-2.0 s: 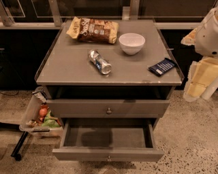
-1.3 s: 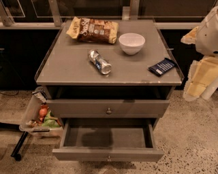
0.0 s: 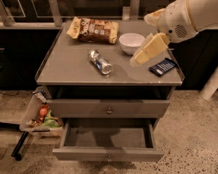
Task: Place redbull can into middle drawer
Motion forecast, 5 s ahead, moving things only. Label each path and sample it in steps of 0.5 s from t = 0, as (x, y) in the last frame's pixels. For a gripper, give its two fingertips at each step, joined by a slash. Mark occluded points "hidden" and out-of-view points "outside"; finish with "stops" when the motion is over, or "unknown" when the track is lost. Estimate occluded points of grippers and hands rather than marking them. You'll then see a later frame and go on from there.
white robot gripper with yellow fingers: (133, 63)/(145, 18) (124, 66)/(143, 24) (116, 69)/(141, 31) (111, 67)/(139, 33) (105, 69)/(134, 38) (97, 73)/(126, 46) (89, 76)/(117, 51) (85, 77)/(112, 52) (83, 77)/(110, 53) (86, 73)/(105, 55) (90, 68)/(100, 57)

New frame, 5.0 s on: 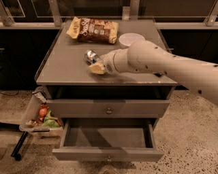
silver and blue Red Bull can: (97, 61) (96, 62) (94, 62) (104, 74) (114, 86) (121, 95) (123, 96) (123, 116) (122, 125) (120, 131) (119, 136)
white robot gripper with yellow fingers: (90, 68)/(100, 57) (91, 68)/(99, 58) (91, 68)/(98, 58) (102, 81)/(109, 70) (113, 95)/(119, 81) (121, 104)/(126, 89) (123, 105)/(128, 90) (123, 124)/(129, 111) (122, 134)/(128, 123) (121, 139)/(127, 129) (120, 143)/(126, 135)

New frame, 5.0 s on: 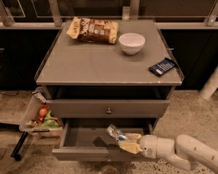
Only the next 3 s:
silver and blue Red Bull can: (119, 136) (121, 136) (123, 133) (125, 130) (124, 130) (124, 132) (124, 138)
white robot gripper with yellow fingers: (120, 143)/(126, 135) (122, 143)/(128, 137) (124, 137)/(129, 133) (126, 133)/(130, 129) (125, 133)/(129, 129) (124, 134)/(131, 129) (124, 137)/(137, 128)

